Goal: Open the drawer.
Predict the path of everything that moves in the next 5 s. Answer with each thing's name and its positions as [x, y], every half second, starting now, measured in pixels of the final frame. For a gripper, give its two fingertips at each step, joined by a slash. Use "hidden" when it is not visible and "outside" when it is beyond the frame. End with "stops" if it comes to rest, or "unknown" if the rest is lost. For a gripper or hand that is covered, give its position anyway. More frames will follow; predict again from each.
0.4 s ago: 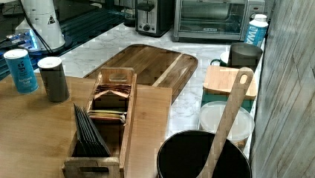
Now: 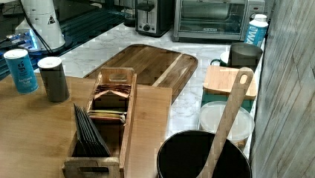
black robot gripper: outside outside [151, 9]/[157, 1] [138, 27]/[144, 18] [116, 57]/[124, 45] [110, 65]/[120, 55] [104, 72]/[117, 64] [102, 77]/[116, 71] [103, 80]/[117, 75] [103, 83]/[117, 80] [102, 81]/[118, 77]

